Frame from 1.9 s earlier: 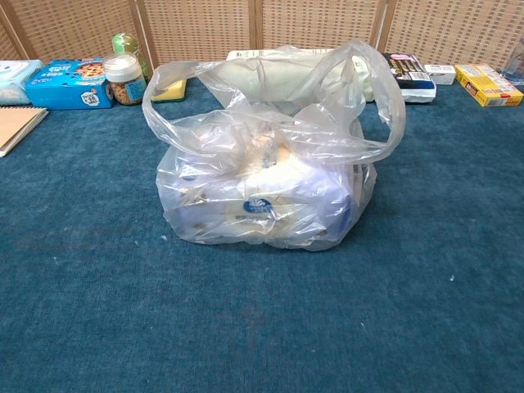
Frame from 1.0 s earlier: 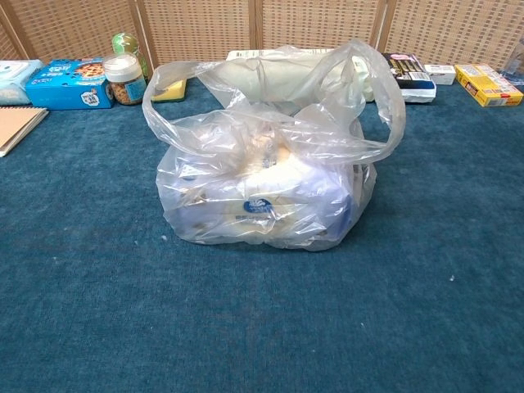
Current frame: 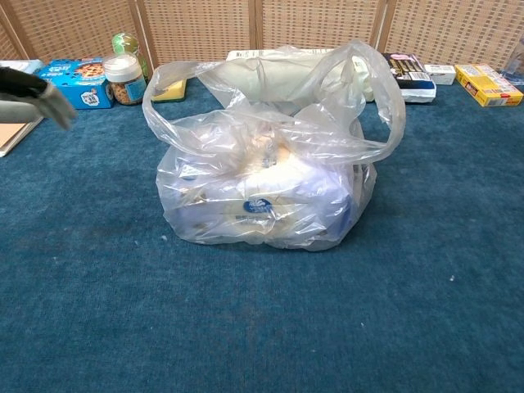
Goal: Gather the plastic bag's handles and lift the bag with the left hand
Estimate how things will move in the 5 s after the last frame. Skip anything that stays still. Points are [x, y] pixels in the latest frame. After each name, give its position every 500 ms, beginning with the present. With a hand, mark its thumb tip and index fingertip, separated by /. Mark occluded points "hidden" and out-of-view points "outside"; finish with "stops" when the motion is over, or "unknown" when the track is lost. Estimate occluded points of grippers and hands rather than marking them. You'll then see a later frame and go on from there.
clear plastic bag with groceries: [270, 156] [273, 156] [281, 153] [279, 152] [278, 151] [278, 149] [277, 145] [276, 145] [277, 148] [276, 145] [275, 144]
left robot hand: [41, 112]/[73, 120] [159, 107]/[175, 110] [219, 48]/[233, 74] [191, 47]/[209, 78] [222, 26]/[236, 55] [252, 7]/[262, 35] outside outside [259, 9]/[261, 29] [287, 0]/[293, 17] [287, 0]/[314, 6]

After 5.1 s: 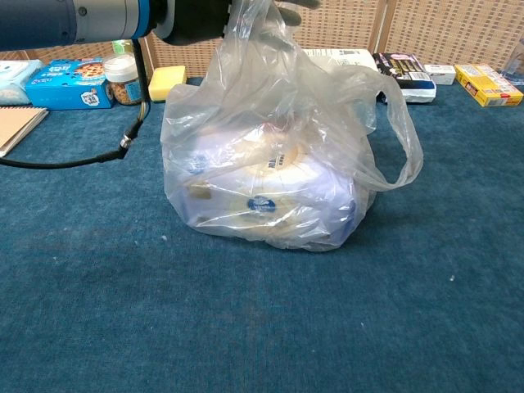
clear plastic bag with groceries: [275, 143] [273, 138] [268, 127] [271, 117] [266, 118] [268, 119] [270, 120] [272, 120] [272, 120] [270, 117] [269, 115]
right robot hand: outside outside outside outside outside outside outside [467, 79]/[495, 0] [405, 79]/[422, 0] [380, 41]/[390, 0] outside

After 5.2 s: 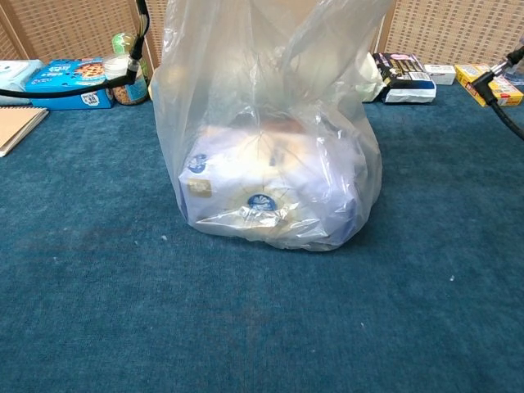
clear plastic bag with groceries: [269, 115] [274, 113] [276, 112] [277, 111] [282, 110] [283, 110] [282, 112] [286, 113] stops

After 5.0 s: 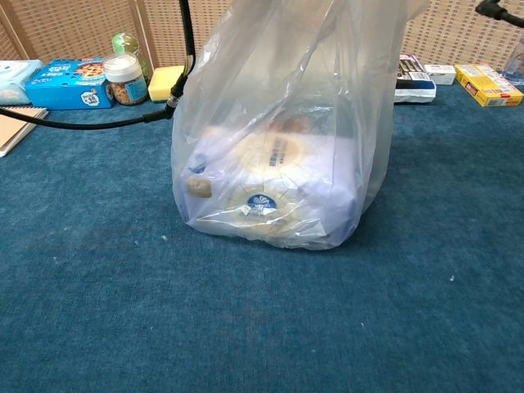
clear plastic bag with groceries: [287, 112] [285, 111] [279, 108] [277, 106] [275, 102] [271, 102] [275, 100] [279, 103] [279, 107] [277, 104] [274, 99]

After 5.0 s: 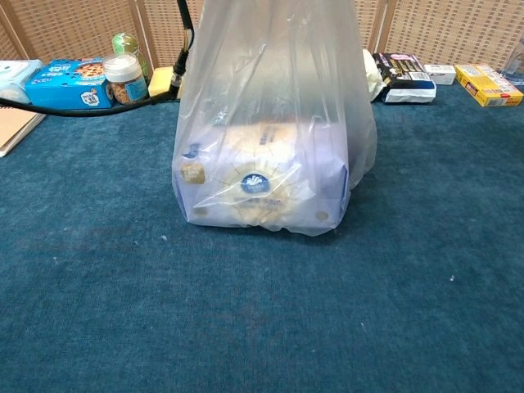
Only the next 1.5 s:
clear plastic bag with groceries: [274, 99] [275, 80] [288, 47] [296, 25]

